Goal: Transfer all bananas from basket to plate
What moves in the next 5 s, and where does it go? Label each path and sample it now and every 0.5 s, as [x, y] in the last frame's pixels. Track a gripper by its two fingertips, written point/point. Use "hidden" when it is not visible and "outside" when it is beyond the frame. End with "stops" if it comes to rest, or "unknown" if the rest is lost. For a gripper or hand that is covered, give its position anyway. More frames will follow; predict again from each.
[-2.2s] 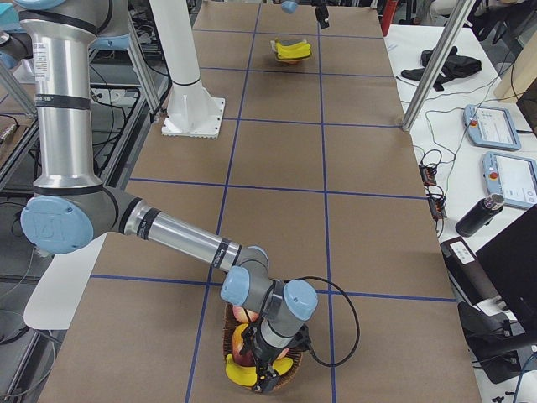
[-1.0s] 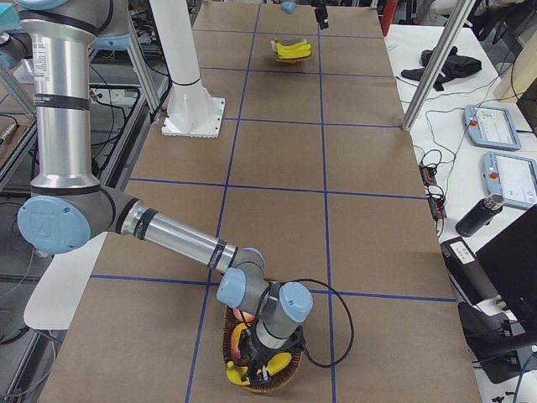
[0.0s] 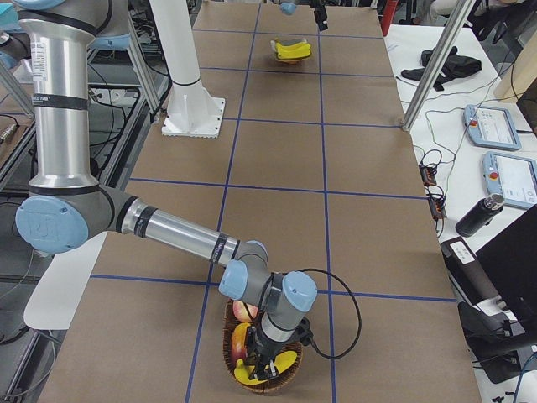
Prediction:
robot's right gripper: [247, 364]/[252, 376] [247, 364]/[251, 376] [255, 360]/[260, 371] [250, 362]/[254, 374] [243, 362]/[247, 374] [242, 356]/[246, 368] [242, 353]/[246, 367] [239, 342]/[250, 374] [235, 346]/[245, 378] [235, 348]/[245, 380] [241, 354]/[248, 376]

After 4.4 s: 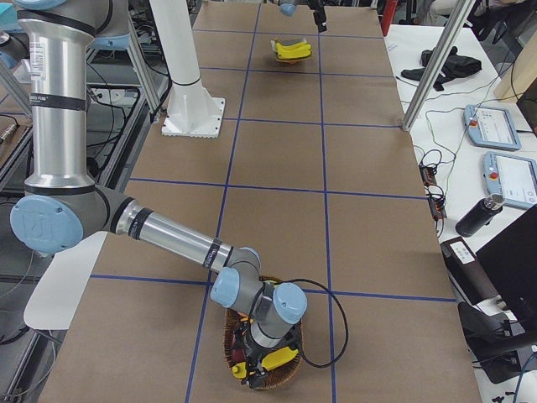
yellow banana: [265, 363] [265, 363] [265, 363] [264, 363] [270, 360] [285, 353] [299, 346] [314, 316] [330, 251] [346, 187] [346, 136]
robot's left gripper: [319, 32]/[322, 31] [319, 32]/[322, 31] [319, 32]/[322, 31] [319, 32]/[322, 31] [318, 32]/[322, 31] [318, 32]/[322, 32] [318, 33]/[322, 32] [318, 33]/[321, 33] [319, 34]/[323, 33] [327, 37]/[331, 36] [334, 53]/[341, 49]
robot's right gripper: [235, 348]/[245, 380] [241, 353]/[248, 376] [241, 355]/[248, 377] [240, 358]/[245, 376] [241, 361]/[245, 373] [248, 357]/[252, 368] [258, 355]/[262, 367] [303, 325]/[308, 337] [349, 246]/[354, 255] [341, 174]/[344, 181] [323, 127]/[325, 134]

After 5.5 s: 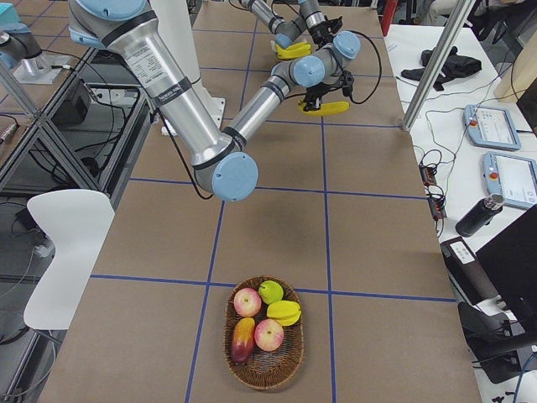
yellow banana: [324, 108] [313, 99] [304, 91] [303, 90] [302, 89] [302, 89] [301, 90] [302, 90] [302, 90] [304, 89] [306, 87]
robot's left gripper: [326, 69]/[333, 62] [320, 71]/[326, 62] [312, 79]/[318, 69] [305, 89]/[310, 79] [306, 93]/[311, 84] [304, 96]/[309, 87] [302, 99]/[305, 94] [302, 99]/[304, 95] [302, 99]/[304, 95] [301, 100]/[303, 97] [301, 102]/[303, 99]
robot's right gripper: [304, 102]/[304, 109] [292, 88]/[293, 95] [285, 84]/[286, 91] [284, 83]/[285, 90] [284, 83]/[284, 90] [283, 83]/[284, 90] [283, 83]/[283, 90] [283, 80]/[284, 94] [285, 77]/[286, 96] [292, 74]/[292, 95] [299, 67]/[299, 88]

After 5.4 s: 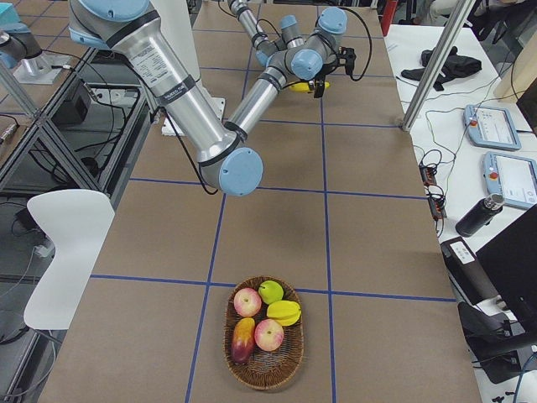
yellow banana: [308, 86] [314, 55] [320, 25] [310, 22] [304, 24] [300, 29] [296, 33] [293, 36] [291, 38] stops
robot's left gripper: [309, 92]/[311, 90] [322, 56]/[324, 53] [318, 30]/[320, 29] [306, 25]/[308, 24] [302, 27]/[304, 26] [297, 30]/[300, 29] [292, 37]/[294, 37] [290, 39]/[292, 39] [289, 40]/[291, 39] [288, 37]/[292, 37] [291, 36]/[295, 35]
robot's right gripper: [317, 77]/[317, 97] [332, 106]/[333, 124] [332, 116]/[334, 134] [332, 118]/[333, 136] [332, 118]/[333, 136] [331, 119]/[333, 137] [330, 120]/[332, 138] [330, 120]/[331, 138] [329, 120]/[331, 138] [329, 120]/[330, 138] [333, 121]/[335, 139]

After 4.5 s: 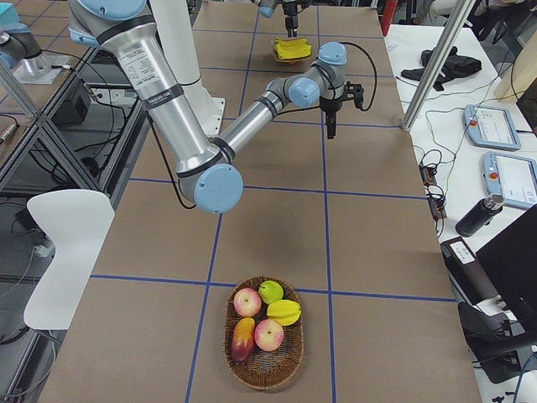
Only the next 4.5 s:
robot's left gripper: [288, 37]/[292, 37] [291, 36]/[295, 35] [309, 22]/[313, 22] [325, 7]/[328, 10] outside/[331, 2] outside outside outside stops
robot's right gripper: [329, 120]/[330, 138] [334, 122]/[336, 140] [352, 151]/[357, 169] [350, 197]/[358, 218] [324, 234]/[328, 260] [313, 247]/[312, 276] [302, 264]/[302, 293] [300, 267]/[299, 298] [303, 257]/[300, 288] [302, 256]/[300, 288]

